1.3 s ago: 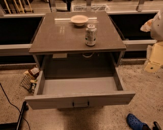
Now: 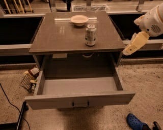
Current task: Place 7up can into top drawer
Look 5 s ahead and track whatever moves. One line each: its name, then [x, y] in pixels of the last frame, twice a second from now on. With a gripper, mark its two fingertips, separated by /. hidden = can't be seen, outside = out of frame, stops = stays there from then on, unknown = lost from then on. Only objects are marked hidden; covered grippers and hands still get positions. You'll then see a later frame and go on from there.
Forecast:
silver 7up can: [91, 35] [91, 35] [91, 35] [91, 35] [91, 35] [91, 35] [91, 35] [91, 34] [91, 34] [91, 39] [91, 44]
robot gripper: [124, 53]/[135, 22] [123, 53]/[135, 22] [113, 52]/[124, 25] [103, 51]/[114, 28] [96, 49]/[108, 28] [92, 45]/[106, 25] [88, 41]/[102, 23] [88, 36]/[97, 25] [88, 34]/[96, 25] [89, 40]/[96, 30] [89, 46]/[95, 35]

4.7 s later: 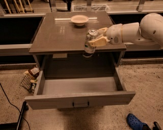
silver 7up can: [91, 41] [91, 46] [90, 50] [88, 66] [87, 72] [87, 73] [87, 74] [87, 74] [86, 75] [87, 74] [88, 73]
robot gripper: [89, 43]/[96, 32] [89, 47]/[95, 36] [88, 52]/[94, 40] [86, 68]/[91, 57] [85, 74]/[90, 63] [84, 75]/[89, 64] [85, 76]/[89, 67] [85, 77]/[89, 67] [84, 77]/[88, 68] [85, 78]/[91, 66] [88, 82]/[97, 62]

